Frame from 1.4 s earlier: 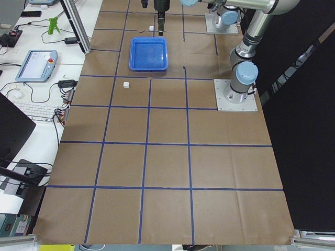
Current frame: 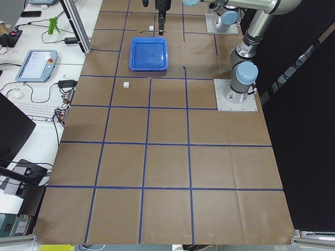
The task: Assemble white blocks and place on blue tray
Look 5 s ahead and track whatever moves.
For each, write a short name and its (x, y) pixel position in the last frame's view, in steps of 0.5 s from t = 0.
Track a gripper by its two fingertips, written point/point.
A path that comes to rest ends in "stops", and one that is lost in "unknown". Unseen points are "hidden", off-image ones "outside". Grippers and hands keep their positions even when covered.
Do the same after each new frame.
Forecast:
small white block: (126, 85) (126, 85) (126, 85) (126, 85) (126, 83) (126, 81) (128, 77) (139, 65) (148, 55) stops
robot's left gripper: (161, 36)/(161, 26) (152, 46)/(153, 36) (131, 67)/(133, 57) (124, 82)/(127, 73) (126, 87)/(129, 78) (127, 87)/(129, 82) (127, 78)/(130, 75) (138, 57)/(142, 55) (146, 57)/(151, 56) stops
robot's right gripper: outside outside outside outside outside (157, 15)/(145, 14) (157, 23)/(146, 23) (157, 25)/(147, 25) (158, 26)/(148, 26) (156, 27)/(149, 27) (154, 27)/(150, 27)

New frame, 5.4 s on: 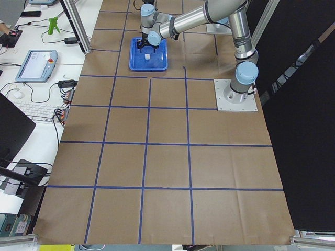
small white block: hidden hidden (146, 30) (146, 38) (147, 46) (148, 52) stops
robot's left gripper: (142, 52)/(154, 52) (146, 37)/(159, 36) (152, 32)/(165, 28) (154, 38)/(165, 31) (155, 39)/(165, 31) (156, 39)/(166, 31) (156, 39)/(166, 31) (157, 38)/(166, 29) (160, 36)/(163, 26) stops
robot's right gripper: (150, 22)/(146, 22) (149, 22)/(145, 21) (148, 31)/(143, 30) (150, 43)/(145, 42) (150, 50)/(145, 49) (150, 52)/(145, 52) stops

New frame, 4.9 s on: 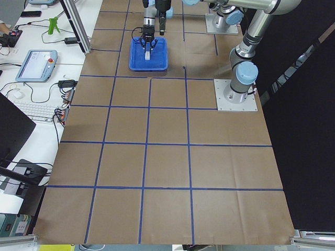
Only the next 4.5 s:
robot's right gripper: (150, 54)/(146, 53) (151, 54)/(145, 53) (151, 54)/(145, 53) (149, 53)/(143, 53) (150, 53)/(142, 52) (154, 45)/(142, 44) (157, 32)/(147, 29) (158, 17)/(151, 12) outside outside

